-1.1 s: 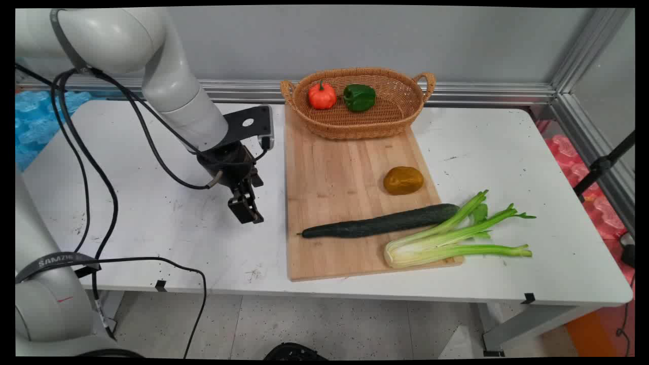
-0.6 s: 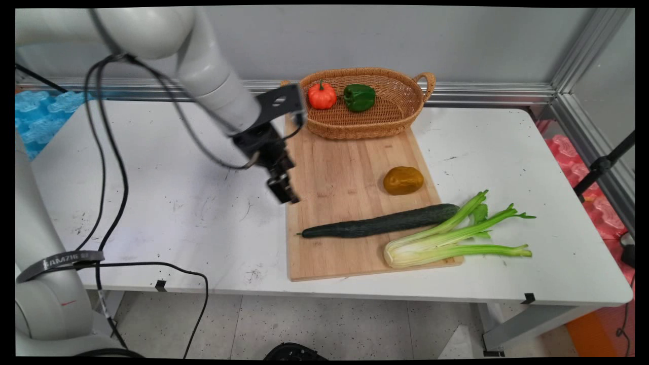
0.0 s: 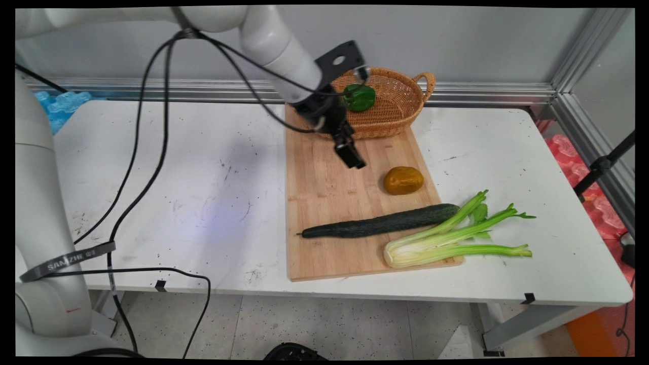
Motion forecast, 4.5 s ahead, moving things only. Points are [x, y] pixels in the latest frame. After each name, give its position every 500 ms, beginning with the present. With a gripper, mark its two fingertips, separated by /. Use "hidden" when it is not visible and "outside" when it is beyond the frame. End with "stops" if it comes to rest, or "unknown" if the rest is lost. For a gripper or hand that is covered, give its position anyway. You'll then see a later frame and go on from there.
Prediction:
brown potato: [404, 180] [404, 180] [404, 180] [405, 180] [407, 180] [415, 149] [407, 111] [402, 100] [398, 99] [394, 98]
black robot gripper: [359, 166]/[351, 133] [378, 177]/[371, 143] [398, 187]/[391, 154] [406, 192]/[400, 163] [407, 192]/[402, 170] [415, 159]/[409, 139] [406, 122]/[400, 102] [401, 111]/[395, 92] [397, 109]/[392, 90] [393, 108]/[389, 89]

